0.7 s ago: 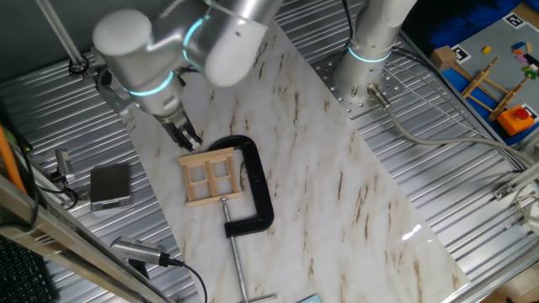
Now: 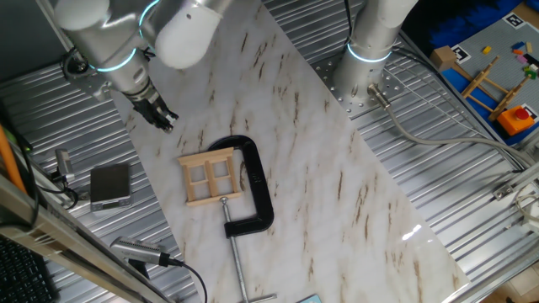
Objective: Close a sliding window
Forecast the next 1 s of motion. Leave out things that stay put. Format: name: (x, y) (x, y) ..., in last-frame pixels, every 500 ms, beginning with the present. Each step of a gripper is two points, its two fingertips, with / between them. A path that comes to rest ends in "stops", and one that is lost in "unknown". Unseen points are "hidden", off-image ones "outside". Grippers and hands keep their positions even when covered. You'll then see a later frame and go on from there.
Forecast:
gripper: (170, 133)/(170, 133) (173, 135)/(173, 135) (162, 117)/(162, 117)

